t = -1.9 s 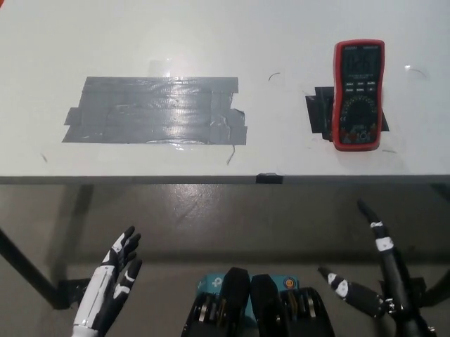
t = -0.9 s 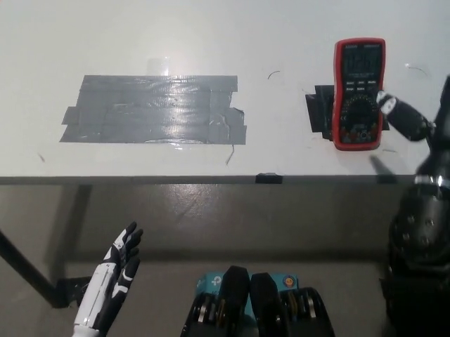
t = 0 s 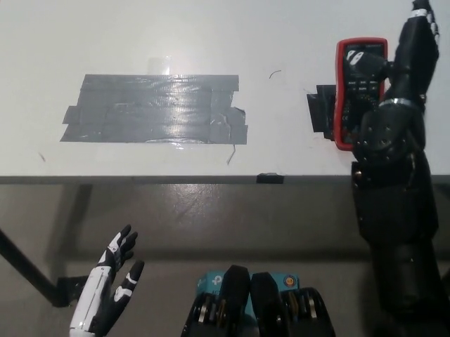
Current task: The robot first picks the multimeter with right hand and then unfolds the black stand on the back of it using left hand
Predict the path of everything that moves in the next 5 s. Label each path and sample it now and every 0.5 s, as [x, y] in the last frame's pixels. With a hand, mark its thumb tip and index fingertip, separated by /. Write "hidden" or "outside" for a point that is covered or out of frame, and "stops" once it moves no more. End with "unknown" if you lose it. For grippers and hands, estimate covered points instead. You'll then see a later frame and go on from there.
left robot hand: [141, 262]/[129, 226] [144, 256]/[130, 220] [144, 258]/[131, 222] [159, 264]/[139, 224] [161, 266]/[141, 225] [158, 270]/[139, 227] [158, 274]/[139, 230] [156, 275]/[137, 230] stops
right robot hand: [347, 54]/[418, 0] [326, 46]/[389, 0] [337, 39]/[399, 0] [333, 40]/[399, 0] [323, 48]/[385, 0] [332, 54]/[392, 0] [328, 59]/[387, 6] [323, 70]/[380, 17] [328, 72]/[384, 24] [324, 78]/[383, 31] [326, 81]/[384, 46]

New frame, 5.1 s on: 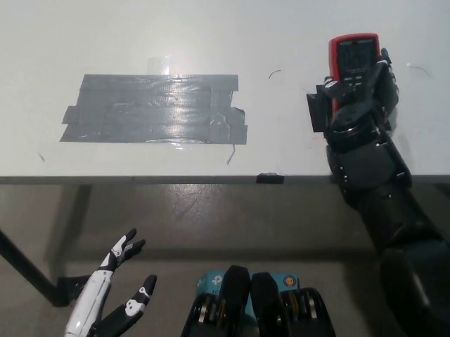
red multimeter: [356, 89] [387, 68] [380, 46] [359, 121] [368, 141] [386, 112] [373, 108] [364, 128] [364, 136] [360, 133] [359, 138]
left robot hand: [154, 276]/[134, 230] [151, 275]/[132, 227] [150, 275]/[132, 228] [153, 283]/[133, 237] [155, 278]/[138, 232] [155, 253]/[143, 206] [154, 255]/[140, 205] [151, 260]/[137, 205] [152, 258]/[137, 204] [149, 254]/[135, 200] [70, 302]/[90, 131]
right robot hand: [326, 81]/[384, 50] [361, 53]/[422, 36] [361, 19]/[424, 18] [352, 97]/[397, 114] [375, 114]/[401, 135] [404, 80]/[412, 98] [403, 73]/[359, 56] [415, 106]/[311, 42] [420, 114]/[306, 48] [407, 115]/[304, 51] [401, 117]/[308, 60]

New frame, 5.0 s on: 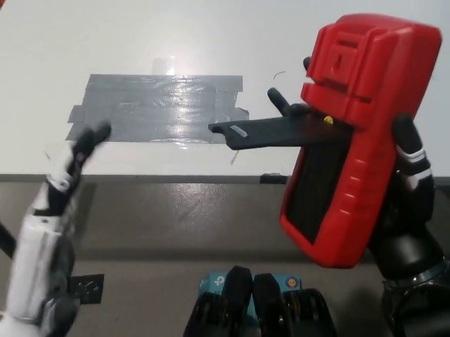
red multimeter: [359, 138] [350, 146] [349, 149] [363, 150] [381, 142] [389, 140] [406, 139] [436, 138] [443, 126] [411, 114] [403, 118]
left robot hand: [70, 302]/[90, 131] [126, 331]/[201, 138] [205, 336]/[293, 82] [227, 336]/[293, 60] [234, 333]/[273, 82] [245, 336]/[278, 111] [256, 336]/[278, 135] [253, 335]/[262, 138] [191, 336]/[188, 121] [328, 336]/[364, 144] [336, 336]/[370, 152]
right robot hand: [401, 117]/[308, 60] [389, 121]/[303, 71] [387, 123]/[304, 74] [406, 127]/[314, 70] [440, 124]/[337, 54] [449, 124]/[347, 49] [449, 131]/[370, 39] [449, 134]/[427, 15] [449, 119]/[435, 0] [449, 105]/[385, 13] [449, 112]/[375, 21]

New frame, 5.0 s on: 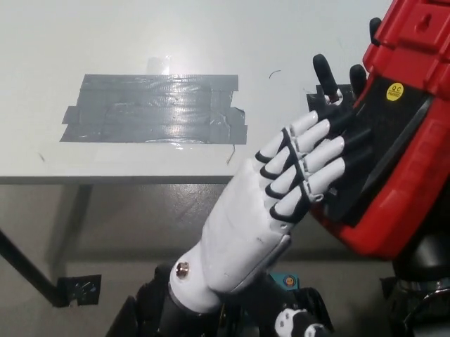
red multimeter: [403, 118] [402, 109] [427, 63] [399, 56] [364, 102] [342, 107] [323, 115] stops
left robot hand: [336, 336]/[370, 152] [309, 329]/[313, 133] [218, 336]/[217, 149] [215, 311]/[208, 172] [219, 300]/[208, 181] [218, 293]/[208, 191] [210, 288]/[198, 191] [188, 279]/[172, 181] [185, 253]/[166, 159] [187, 220]/[170, 136] [173, 242]/[162, 180]
right robot hand: [449, 112]/[375, 21] [449, 103]/[379, 19] [449, 46]/[416, 2] [418, 23]/[401, 32] [362, 74]/[389, 80] [322, 87]/[364, 70] [299, 109]/[333, 74] [287, 80]/[320, 18] [297, 32]/[361, 0] [308, 68]/[391, 27] [317, 224]/[376, 146]

